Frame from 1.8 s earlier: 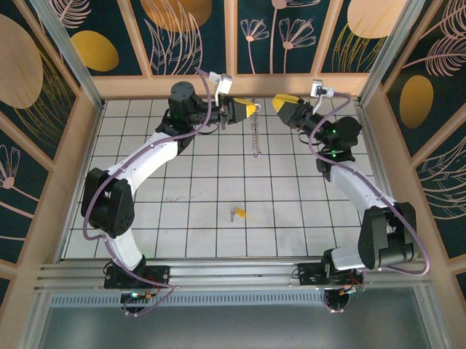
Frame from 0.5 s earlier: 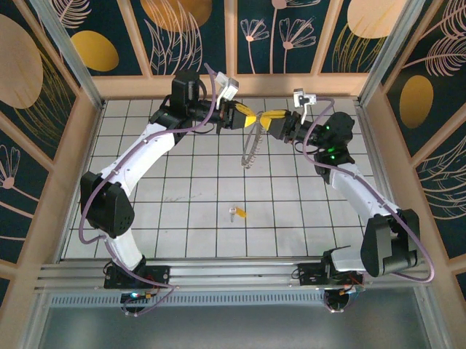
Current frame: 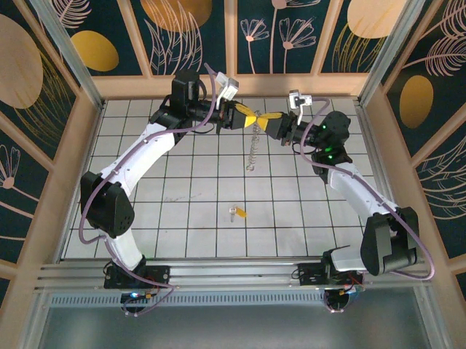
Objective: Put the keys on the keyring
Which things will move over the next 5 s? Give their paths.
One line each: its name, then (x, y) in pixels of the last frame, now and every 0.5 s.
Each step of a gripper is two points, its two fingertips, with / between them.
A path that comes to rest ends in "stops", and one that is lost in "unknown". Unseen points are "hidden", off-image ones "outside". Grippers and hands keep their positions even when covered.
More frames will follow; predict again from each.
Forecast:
large metal keyring: (253, 141) (254, 139) (267, 130) (270, 129) (256, 127) (256, 126) (255, 126) (252, 126) stops
robot's left gripper: (254, 117)/(254, 118) (250, 108)/(253, 117) (244, 102)/(248, 109) (247, 97)/(248, 103) (247, 98)/(247, 103) (247, 98)/(247, 102) (246, 97)/(246, 101) (248, 101)/(248, 103) (248, 101)/(248, 103) (248, 100)/(248, 103) (244, 98)/(247, 103)
robot's right gripper: (259, 119)/(259, 118) (264, 116)/(264, 116) (276, 108)/(276, 108) (273, 104)/(273, 104) (262, 101)/(262, 101) (259, 102)/(259, 102) (256, 102)/(256, 102) stops

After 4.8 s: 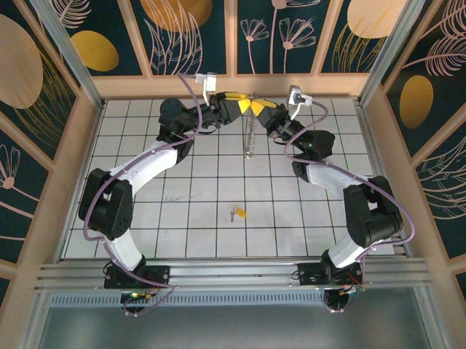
large metal keyring: (250, 126) (249, 125) (248, 124) (251, 125) (253, 127) (251, 127) (248, 127) (249, 130) (250, 135) (251, 139) (250, 139)
robot's left gripper: (247, 98)/(248, 101) (240, 99)/(244, 105) (242, 103)/(245, 108) (245, 100)/(248, 105) (246, 100)/(248, 103) (247, 102)/(248, 103) (247, 102)/(247, 102) (249, 109)/(249, 109) (249, 112)/(249, 112) stops
robot's right gripper: (253, 102)/(253, 102) (255, 101)/(255, 101) (257, 101)/(257, 101) (256, 102)/(256, 101) (254, 103)/(254, 103) (253, 103)/(253, 103) (253, 103)/(253, 103) (274, 104)/(276, 102) (274, 115)/(277, 112) (269, 124)/(271, 119) (263, 123)/(264, 119)

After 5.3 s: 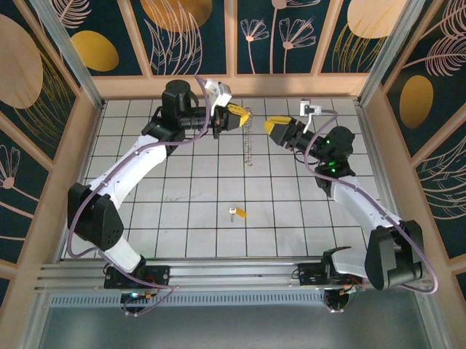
large metal keyring: (248, 136) (229, 133) (218, 135) (210, 133) (203, 132) (203, 136) (204, 137) (204, 137) (204, 138) (209, 136) (217, 134)
key with yellow tag: (237, 213) (237, 213) (237, 213) (237, 213) (237, 213) (237, 213) (237, 213) (237, 213) (238, 212) (245, 178) (255, 142)
robot's left gripper: (246, 114)/(247, 115) (223, 108)/(223, 108) (207, 113)/(207, 114) (198, 111)/(198, 111) (193, 111)/(193, 111) (191, 114)/(191, 114) (191, 115)/(191, 115) (192, 115)/(192, 115) (193, 114)/(193, 115) (197, 116)/(198, 117) (209, 111)/(209, 111)
robot's right gripper: (266, 122)/(269, 119) (264, 146)/(269, 148) (246, 183)/(253, 185) (235, 192)/(243, 193) (231, 199)/(239, 199) (231, 203)/(238, 204) (232, 206)/(237, 206) (233, 206)/(237, 206) (236, 207)/(236, 207) (244, 166)/(244, 166) (259, 134)/(259, 134)

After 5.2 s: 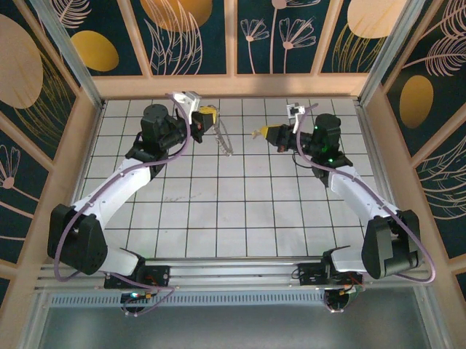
large metal keyring: (221, 133) (231, 138) (236, 140) (241, 141) (246, 140) (247, 141) (250, 143) (251, 144) (248, 141) stops
robot's left gripper: (214, 111)/(214, 111) (226, 115)/(226, 116) (231, 116)/(231, 117) (243, 119)/(243, 120) (247, 119)/(247, 120) stops
robot's right gripper: (262, 129)/(262, 129) (263, 129)/(263, 129) (264, 134)/(264, 134) (262, 128)/(262, 128) (261, 129)/(261, 129) (260, 125)/(260, 125) (256, 121)/(256, 121) stops

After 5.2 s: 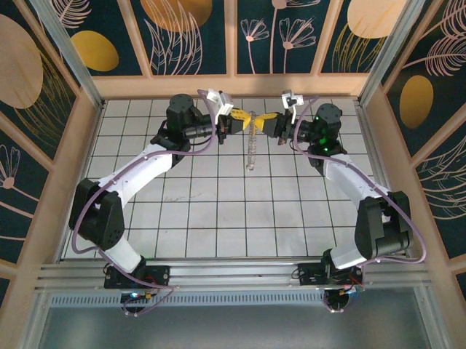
large metal keyring: (252, 140) (246, 131) (244, 128) (245, 123) (244, 120) (246, 125) (247, 127) stops
key with yellow tag: (253, 126) (250, 120) (247, 115) (247, 111) (248, 111) (254, 112) (254, 115) (253, 118) stops
robot's left gripper: (249, 117)/(249, 118) (247, 108)/(247, 108) (246, 100)/(246, 100) (244, 97)/(244, 97) (244, 96)/(244, 97) (247, 99)/(247, 99) (248, 103)/(248, 103) (249, 105)/(250, 105) stops
robot's right gripper: (255, 120)/(255, 120) (253, 112)/(253, 112) (252, 105)/(252, 105) (248, 105)/(248, 105) (247, 104)/(248, 105) (257, 121)/(259, 122) (269, 112)/(271, 113) (265, 106)/(266, 106) (258, 103)/(259, 104) stops

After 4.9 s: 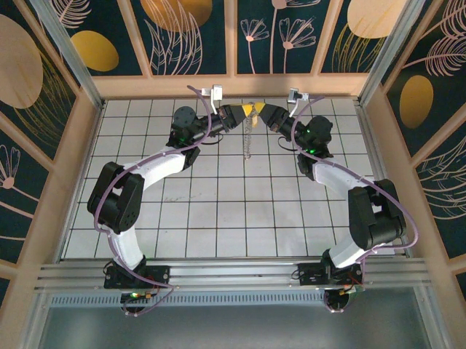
large metal keyring: (248, 130) (245, 132) (244, 130) (247, 131) (250, 131) (249, 129) (248, 129) (248, 129) (249, 128) (249, 125) (249, 121)
robot's left gripper: (250, 107)/(250, 107) (250, 107)/(251, 107) (250, 107)/(250, 107) (250, 107)/(250, 107) (250, 106)/(250, 106) (250, 106)/(250, 106) (250, 106)/(250, 106) (249, 105)/(249, 105) (246, 104)/(247, 104) (226, 98)/(230, 98) (214, 86)/(221, 87)
robot's right gripper: (256, 104)/(257, 104) (254, 110)/(255, 111) (254, 112)/(255, 112) (251, 115)/(252, 115) (266, 112)/(267, 112) (259, 105)/(260, 106) (255, 105)/(255, 106) (254, 105)/(254, 105) (253, 105)/(253, 105) (256, 100)/(256, 100) (256, 98)/(256, 98)

